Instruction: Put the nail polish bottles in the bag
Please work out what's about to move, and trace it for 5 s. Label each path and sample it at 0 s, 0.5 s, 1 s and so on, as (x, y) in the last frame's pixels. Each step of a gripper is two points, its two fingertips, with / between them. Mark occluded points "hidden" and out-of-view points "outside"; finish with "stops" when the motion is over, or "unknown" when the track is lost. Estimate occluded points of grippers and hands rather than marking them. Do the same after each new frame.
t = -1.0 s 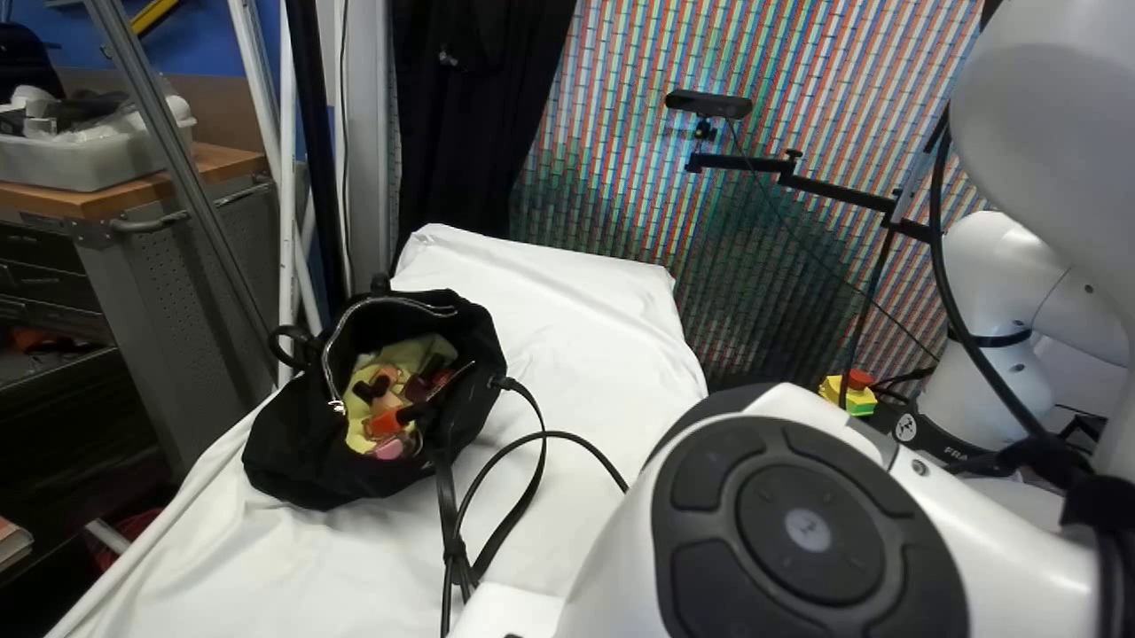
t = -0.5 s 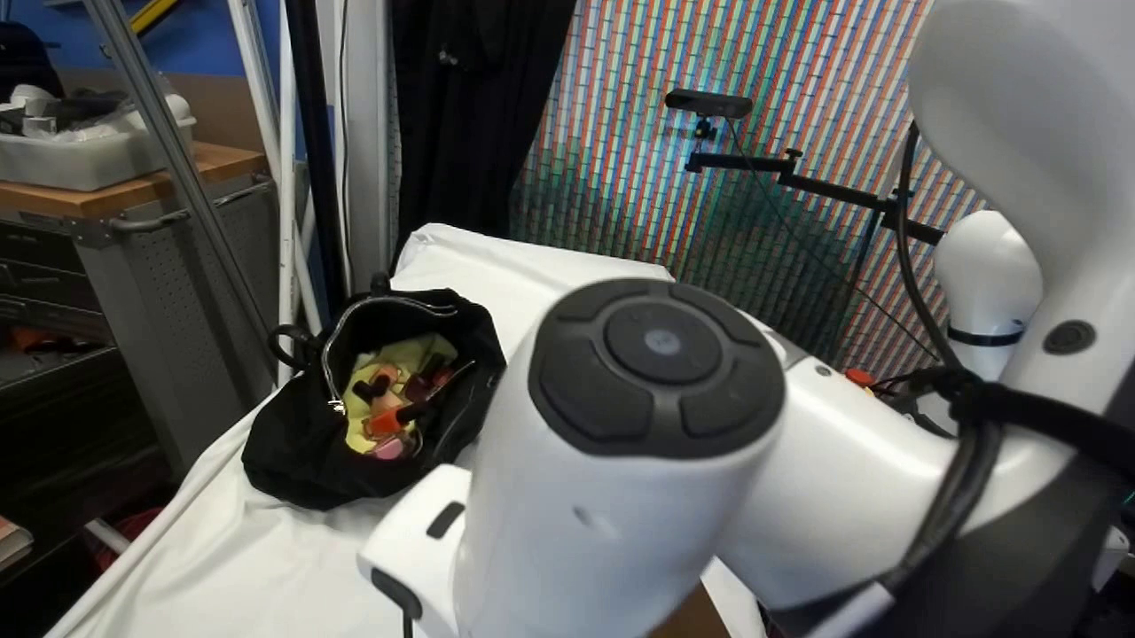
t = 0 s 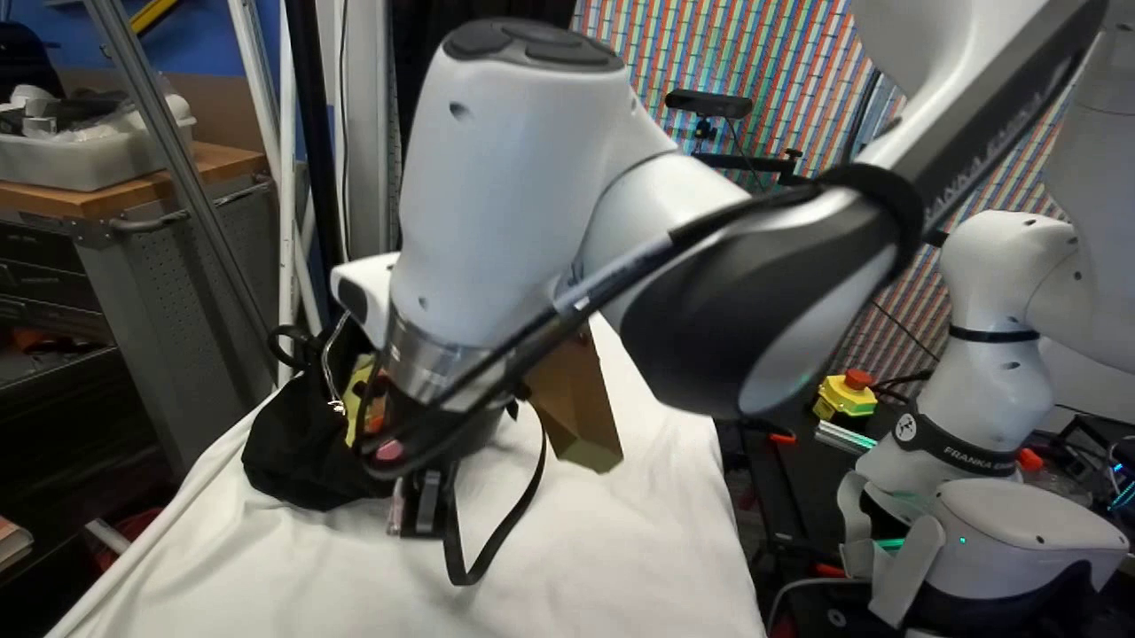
pink nail polish bottle: (403, 510) (386, 364) (376, 330) (371, 334) (377, 351) (372, 364) (362, 370) (375, 369) stops
gripper: (418, 497)/(413, 539) (404, 349)/(392, 374) (397, 314)/(384, 335) (391, 319)/(378, 340) (399, 340)/(387, 361) (391, 349)/(378, 371) (380, 322)/(358, 350) (390, 301)/(355, 342) (430, 309)/(407, 349) (522, 353)/(513, 397) (628, 353)/(633, 397)

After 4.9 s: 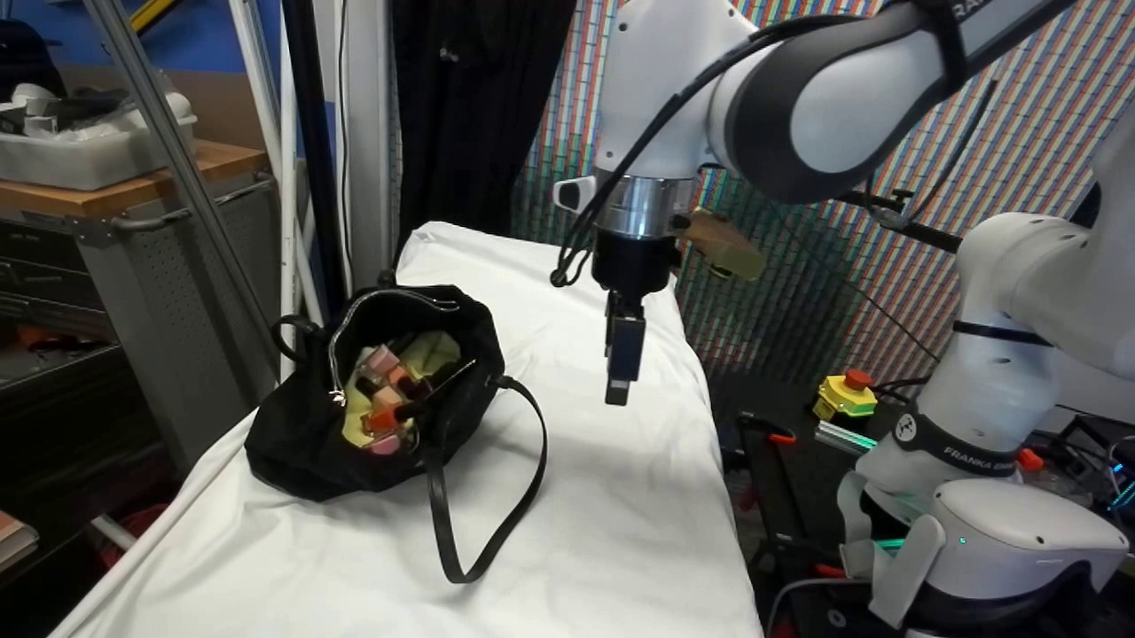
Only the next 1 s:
gripper: (615, 355)/(617, 400) (691, 327)/(708, 367) (708, 278)/(735, 314)

